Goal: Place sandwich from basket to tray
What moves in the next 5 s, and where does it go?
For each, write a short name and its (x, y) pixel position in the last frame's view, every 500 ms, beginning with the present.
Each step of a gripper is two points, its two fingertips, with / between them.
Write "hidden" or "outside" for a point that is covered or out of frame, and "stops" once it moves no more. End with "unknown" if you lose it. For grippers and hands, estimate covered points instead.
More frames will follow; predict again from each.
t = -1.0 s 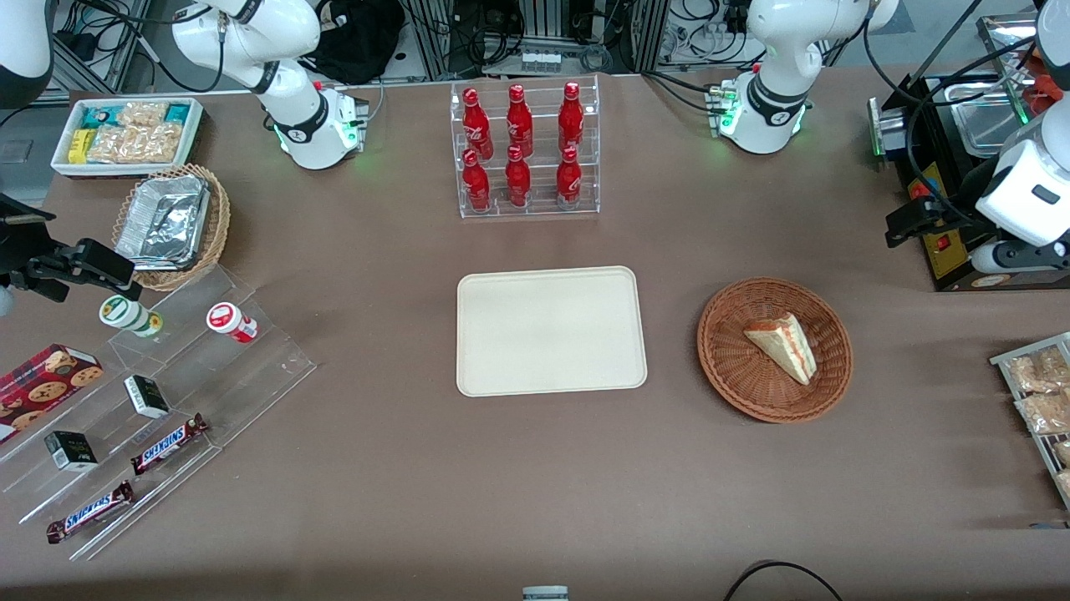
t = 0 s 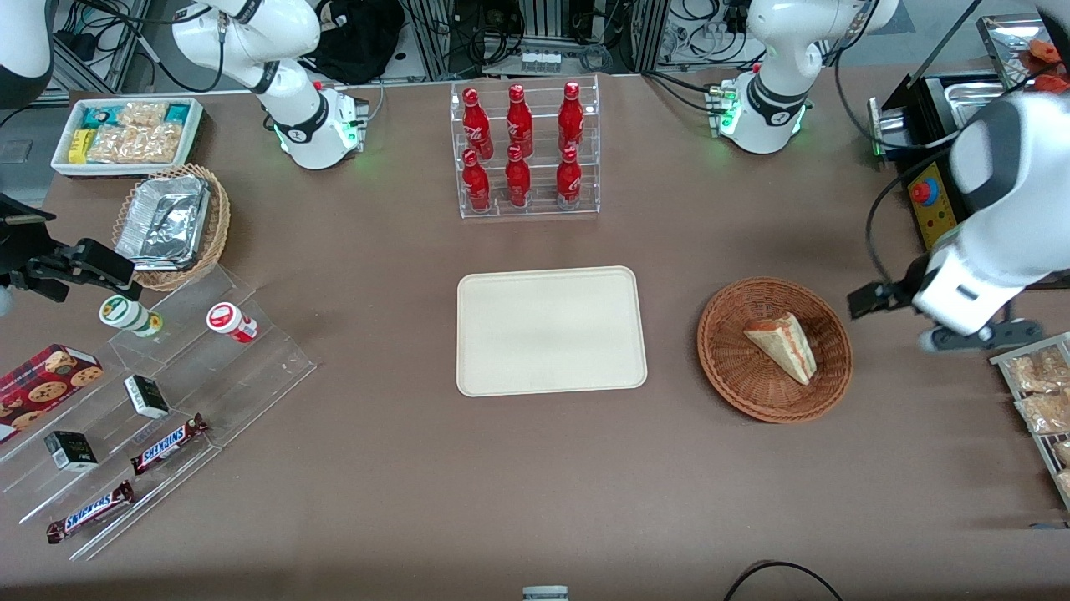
triangular sandwich: (782, 346) (782, 346) (782, 346) (782, 346) (782, 346) (783, 345) (773, 335) (677, 328) (607, 324) (559, 320) (550, 317)
gripper: (855, 312)/(914, 306) (814, 331)/(858, 313) (787, 336)/(823, 311) (779, 339)/(813, 312) (773, 343)/(805, 317) (776, 340)/(790, 329) (783, 317)/(791, 311) (668, 297)/(678, 294) (589, 297)/(596, 296) (553, 297)/(559, 296) (550, 298)/(557, 297)

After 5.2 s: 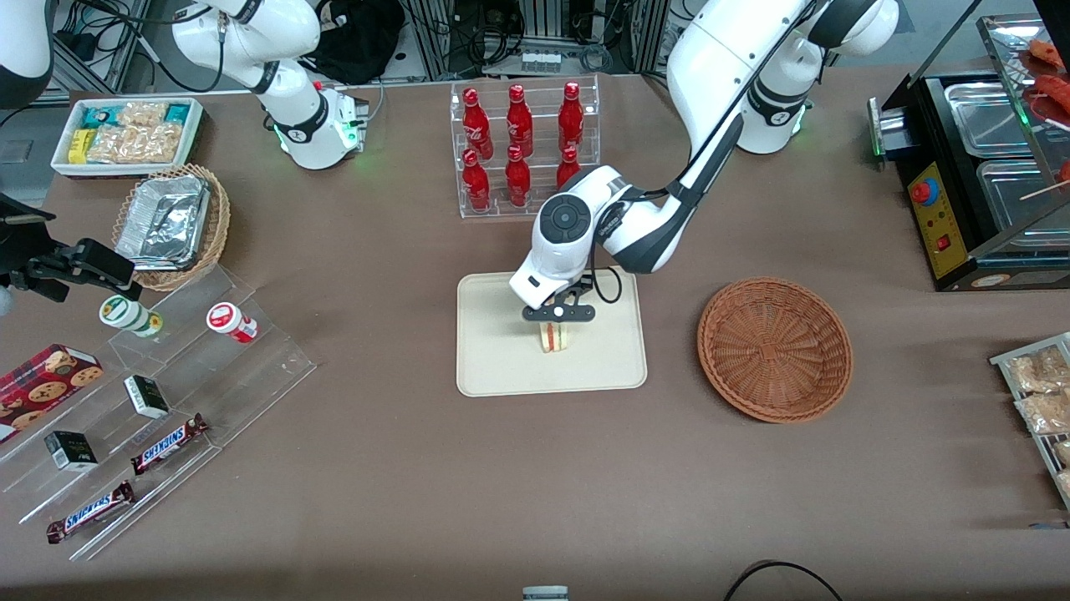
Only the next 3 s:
gripper: (545, 297)/(561, 297) (541, 297)/(587, 294) (694, 282)/(751, 267) (827, 231)/(892, 223) (871, 222)/(938, 216) (883, 229)/(953, 223) (886, 247)/(958, 241)

